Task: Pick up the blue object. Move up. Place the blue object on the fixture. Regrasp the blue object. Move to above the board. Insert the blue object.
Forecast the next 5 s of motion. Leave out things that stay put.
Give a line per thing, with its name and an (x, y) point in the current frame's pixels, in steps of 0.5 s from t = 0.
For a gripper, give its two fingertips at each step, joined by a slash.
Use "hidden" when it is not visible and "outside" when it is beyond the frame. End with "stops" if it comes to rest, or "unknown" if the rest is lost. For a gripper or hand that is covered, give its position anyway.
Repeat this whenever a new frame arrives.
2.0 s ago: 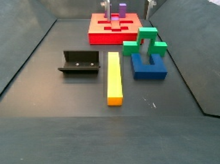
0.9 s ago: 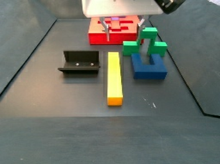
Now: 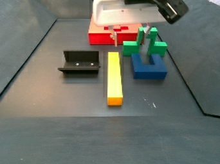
blue U-shaped block: (149, 66) (149, 66) (149, 66) (149, 66) (149, 66) (149, 66) (149, 66) (149, 67) (149, 65) (151, 59) (146, 48)
gripper: (116, 44)/(141, 43) (121, 47)/(146, 46) (120, 51)/(144, 50) (121, 53)/(145, 52) (122, 56)/(145, 55) (126, 59)/(140, 59) (129, 59)/(139, 59) (129, 59)/(139, 58) (129, 59)/(139, 59) (130, 48)/(141, 47) (125, 41)/(137, 41)

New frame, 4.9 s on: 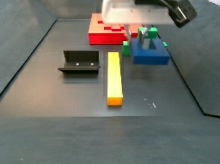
blue U-shaped block: (150, 52) (132, 36) (118, 22) (108, 21) (103, 25) (96, 28) (88, 31) (86, 36) (81, 40) (77, 47) (78, 52)
gripper: (128, 44)/(139, 44) (111, 24)/(124, 25) (98, 6)/(112, 8) outside/(102, 2) (84, 14)/(97, 14) (76, 14)/(89, 15) (69, 16)/(82, 18) (67, 26)/(80, 26) (62, 28)/(75, 28) (59, 37)/(71, 37) (59, 39)/(70, 40)

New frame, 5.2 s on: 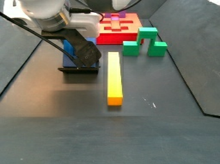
gripper: (62, 42)/(74, 42) (56, 39)/(81, 41) (48, 20)/(75, 23) (38, 9)/(65, 10) (40, 7)/(67, 7) (46, 6)/(72, 3) (53, 4)/outside (61, 2)/outside (56, 8)/(82, 2) (43, 19)/(69, 17) (44, 28)/(70, 28)

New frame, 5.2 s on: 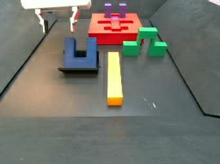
blue U-shaped block: (80, 53) (80, 53) (80, 53) (80, 53) (80, 53) (80, 53) (82, 53) (81, 52) (81, 52) (78, 35) (73, 11)
gripper: (46, 32)/(71, 31) (49, 34)/(74, 33) (52, 37)/(77, 36) (55, 43)/(79, 42) (57, 46)/(81, 45) (59, 46)/(83, 44) (66, 45)/(77, 45) (65, 44)/(76, 44) (65, 44)/(76, 44) (63, 38)/(74, 37) outside

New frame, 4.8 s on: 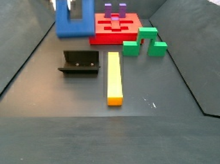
blue U-shaped block: (75, 18) (70, 0) hidden hidden hidden hidden hidden (118, 9) (115, 13) (116, 16) (117, 17)
gripper: (55, 7)/(68, 6) outside outside outside outside outside outside outside (101, 4)/(110, 4) (100, 8)/(109, 8) (101, 10)/(111, 10)

